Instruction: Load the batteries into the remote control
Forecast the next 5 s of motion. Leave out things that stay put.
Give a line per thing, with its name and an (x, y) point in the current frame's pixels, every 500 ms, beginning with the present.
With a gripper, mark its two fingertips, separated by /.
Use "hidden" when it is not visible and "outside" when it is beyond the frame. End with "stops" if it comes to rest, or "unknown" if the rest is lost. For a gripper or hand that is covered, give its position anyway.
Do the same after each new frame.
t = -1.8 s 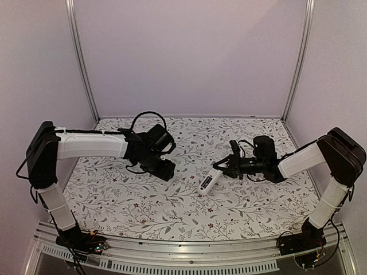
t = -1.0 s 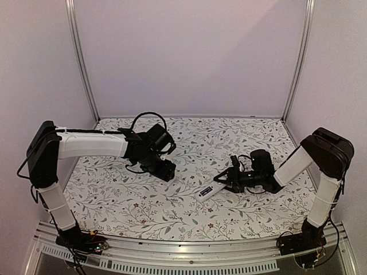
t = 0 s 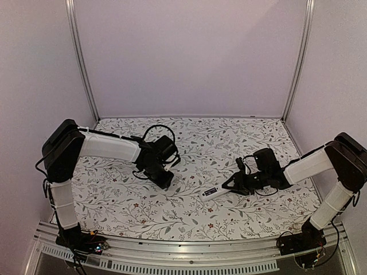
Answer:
white remote control: (215, 192) (213, 188) (210, 182) (203, 173) (201, 176) (199, 182) (197, 183) (197, 183) (197, 183) stops
white battery cover: (170, 186) (172, 183) (178, 166) (191, 174) (192, 178) (194, 181) stops
robot's left gripper: (163, 182)/(169, 186) (166, 181)/(169, 184) (170, 170)/(173, 174) (186, 177)/(189, 181) (182, 179)/(184, 184) (182, 178)/(183, 183) (184, 180)/(185, 185) (185, 181)/(186, 186) (186, 183)/(188, 187) stops
robot's right gripper: (223, 186)/(228, 189) (221, 180)/(223, 182) (220, 174)/(222, 176) (215, 167)/(216, 170) (215, 168)/(216, 171) (210, 176)/(211, 179) (209, 176)/(210, 179) (209, 174)/(210, 177) (210, 175)/(211, 177) (210, 173)/(211, 176) (210, 172)/(211, 174)

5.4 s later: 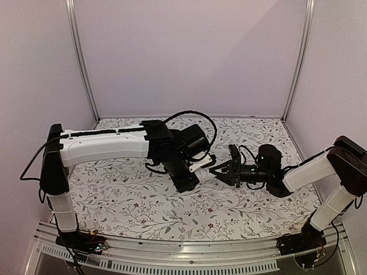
white remote control: (197, 180) (198, 177) (198, 174) (198, 174) (198, 174) (198, 174) (198, 173) (199, 172) (199, 169) (203, 169) (204, 166)
white battery cover: (193, 182) (192, 178) (192, 175) (192, 175) (192, 175) (192, 175) (192, 174) (193, 173) (193, 170) (197, 171) (199, 169)
robot's left gripper: (185, 177)/(192, 189) (176, 161)/(189, 178) (172, 162)/(182, 169) (180, 171)/(188, 176) (183, 172)/(188, 174) (184, 171)/(188, 173) (183, 171)/(187, 174) (178, 171)/(183, 175) (166, 162)/(177, 173) (183, 159)/(194, 177) (196, 165)/(203, 180)
robot's right gripper: (210, 171)/(211, 174) (210, 170)/(210, 173) (210, 169)/(211, 171) (210, 168)/(210, 171) (210, 167)/(210, 170) (210, 166)/(210, 169) (211, 165)/(211, 169) (212, 164)/(211, 168) (213, 161)/(213, 164) stops

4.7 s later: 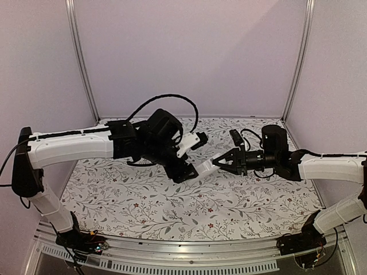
white remote control: (204, 168) (204, 164) (204, 160) (205, 142) (206, 139) (204, 141) (199, 153) (199, 170) (202, 176) stops
white battery cover: (199, 171) (199, 167) (199, 163) hidden hidden hidden hidden hidden hidden hidden hidden
robot's left gripper: (187, 160)/(197, 176) (196, 170)/(202, 181) (195, 166)/(200, 175) (205, 151)/(206, 159) (210, 148)/(210, 156) (210, 147)/(210, 156) (158, 123)/(171, 130) (138, 133)/(156, 135) (138, 135)/(156, 137) stops
robot's right gripper: (214, 163)/(215, 165) (212, 161)/(214, 163) (210, 149)/(213, 156) (219, 130)/(214, 124) (211, 131)/(205, 124) (207, 129)/(204, 124) (192, 136)/(197, 134) (188, 165)/(197, 161) (192, 173)/(200, 167) (191, 175)/(200, 168) (190, 177)/(201, 169)

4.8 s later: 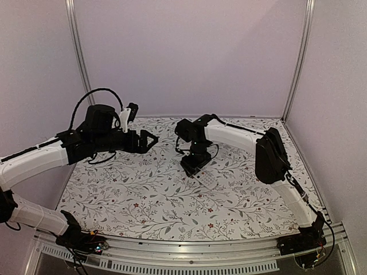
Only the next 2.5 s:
white remote control: (203, 178) (202, 178) (202, 178) (201, 178) (195, 181) (194, 181)
robot's left gripper: (139, 138)/(157, 140) (138, 138)/(157, 140) (134, 142)/(154, 144) (133, 142)/(153, 144) (137, 146)/(157, 147) (145, 143)/(164, 143)
robot's right gripper: (189, 176)/(200, 168) (209, 162)/(222, 156) (218, 169)/(231, 162) (215, 182)/(227, 173) (203, 190)/(215, 182) (213, 162)/(228, 159)

